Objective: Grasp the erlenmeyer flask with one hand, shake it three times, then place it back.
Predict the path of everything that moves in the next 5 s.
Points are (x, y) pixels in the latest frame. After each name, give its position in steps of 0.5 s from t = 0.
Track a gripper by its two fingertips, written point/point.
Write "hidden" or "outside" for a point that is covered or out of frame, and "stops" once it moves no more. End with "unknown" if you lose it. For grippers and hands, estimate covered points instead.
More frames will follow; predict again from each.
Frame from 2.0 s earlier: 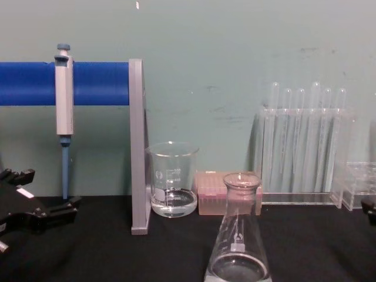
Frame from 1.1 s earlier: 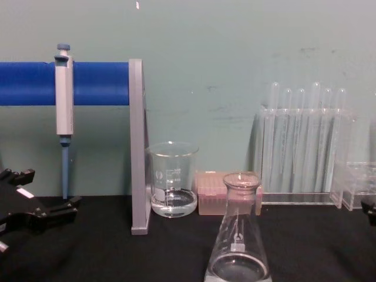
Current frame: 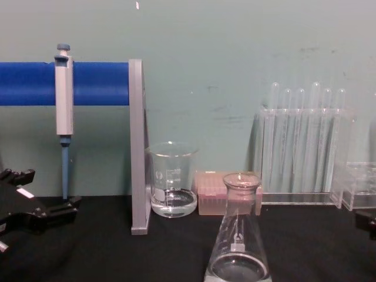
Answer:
glass erlenmeyer flask: (239, 238) (239, 238) (239, 238) (239, 238) (239, 238) (239, 238) (239, 238) (239, 238) (240, 237) (240, 236) (244, 229)
robot's right gripper: (361, 217)/outside (327, 217)/(364, 194) (281, 218)/(317, 194) (246, 221)/(281, 196) (227, 213)/(262, 189) (214, 210)/(249, 186) (207, 210)/(242, 185) (206, 206)/(242, 183) (207, 205)/(241, 183) (215, 199)/(233, 188) (218, 195)/(234, 185)

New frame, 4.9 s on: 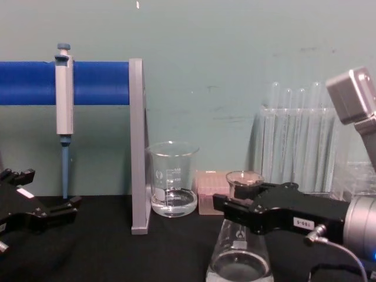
glass erlenmeyer flask: (241, 236) (256, 203) (270, 169) (282, 148) (273, 157) (242, 176) (225, 188) (230, 191) (248, 188) (285, 176) (300, 173)
robot's right gripper: (217, 198)/(233, 187) (229, 171)/(246, 163) (250, 120)/(269, 113) (263, 95)/(282, 88) (259, 104)/(279, 97) (222, 117)/(242, 109) (184, 138)/(204, 127) (181, 144)/(201, 132) (221, 132)/(240, 123) (267, 122)/(286, 115) (294, 123)/(313, 117)

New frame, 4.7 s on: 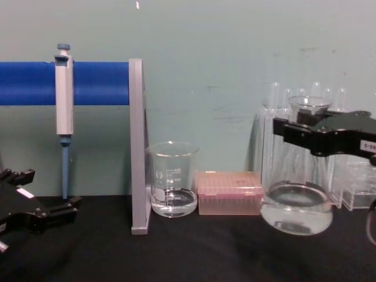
glass erlenmeyer flask: (300, 171) (300, 174) (301, 176) (276, 187) (235, 204) (212, 215) (213, 215) (246, 197) (279, 186) (312, 176) (296, 176)
robot's right gripper: (280, 123)/(299, 115) (302, 123)/(321, 117) (295, 127)/(314, 120) (254, 135)/(273, 127) (203, 150)/(223, 139) (179, 161)/(198, 148) (178, 163)/(197, 150) (221, 144)/(240, 134) (270, 130)/(289, 122) (298, 128)/(316, 121) (283, 127)/(301, 120)

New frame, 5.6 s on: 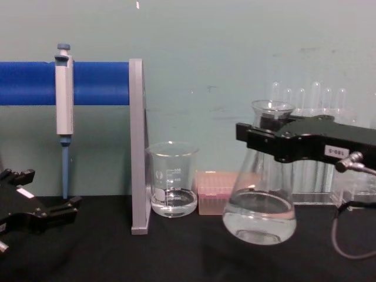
glass erlenmeyer flask: (263, 178) (244, 184) (239, 201) (233, 218) (230, 228) (226, 239) (226, 242) stops
robot's right gripper: (241, 128)/(259, 120) (220, 132)/(239, 124) (215, 151)/(234, 142) (209, 171)/(227, 161) (204, 187)/(221, 177) (202, 198)/(220, 188) (203, 204)/(220, 194) (204, 205)/(221, 194) (201, 207)/(224, 194) (193, 212)/(232, 190) (198, 213)/(235, 190)

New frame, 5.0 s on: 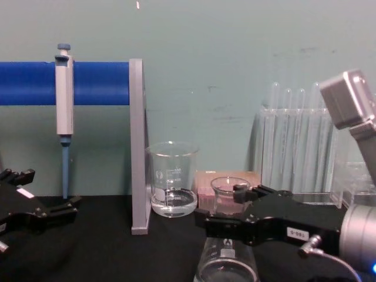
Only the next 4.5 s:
robot's right gripper: (198, 213)/(235, 190) (227, 218)/(262, 191) (273, 213)/(306, 184) (298, 178)/(339, 160) (300, 198)/(346, 184) (300, 221)/(345, 208) stops

